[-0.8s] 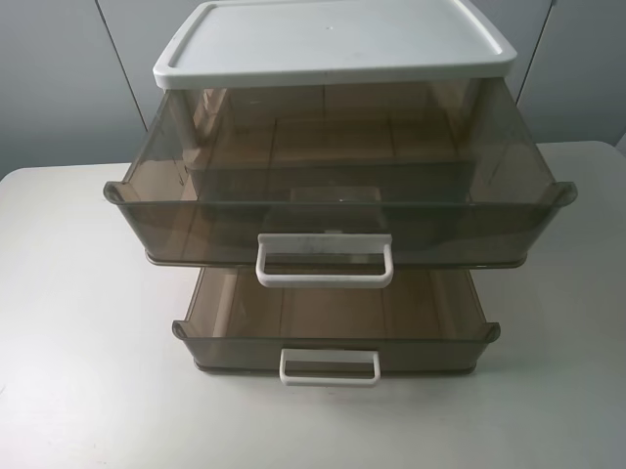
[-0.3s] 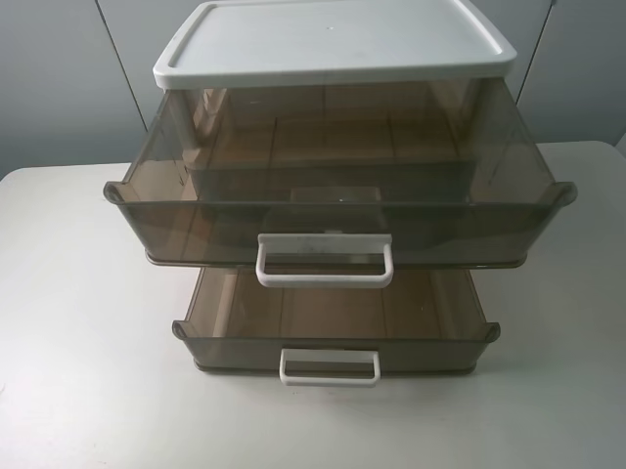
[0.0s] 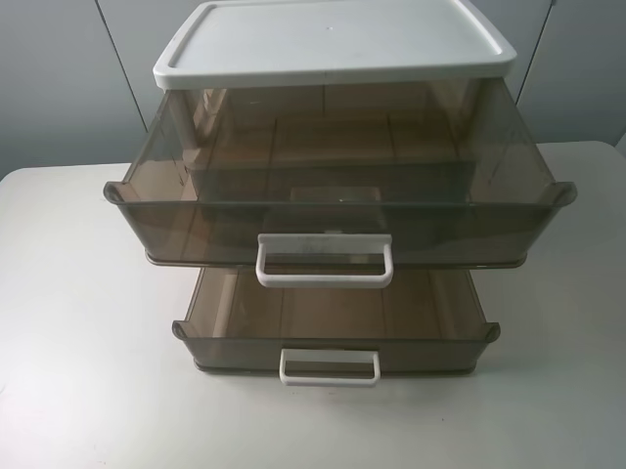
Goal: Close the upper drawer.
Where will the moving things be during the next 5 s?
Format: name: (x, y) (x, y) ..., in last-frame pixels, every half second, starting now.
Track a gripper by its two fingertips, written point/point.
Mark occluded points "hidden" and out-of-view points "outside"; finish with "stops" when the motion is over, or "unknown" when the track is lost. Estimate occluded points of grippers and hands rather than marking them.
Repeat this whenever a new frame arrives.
translucent brown drawer with white handle: (335, 176) (335, 176) (335, 176) (335, 176) (335, 176) (335, 176) (335, 175) (334, 129) (333, 110) (333, 101) (333, 100)
black robot gripper: outside outside (354, 63)/(377, 68) (285, 218)/(312, 219) (227, 381)/(256, 377) (218, 440)/(247, 432) (275, 430)/(305, 423) (318, 327)/(336, 326) (320, 295)/(334, 295) (313, 288)/(328, 287) outside

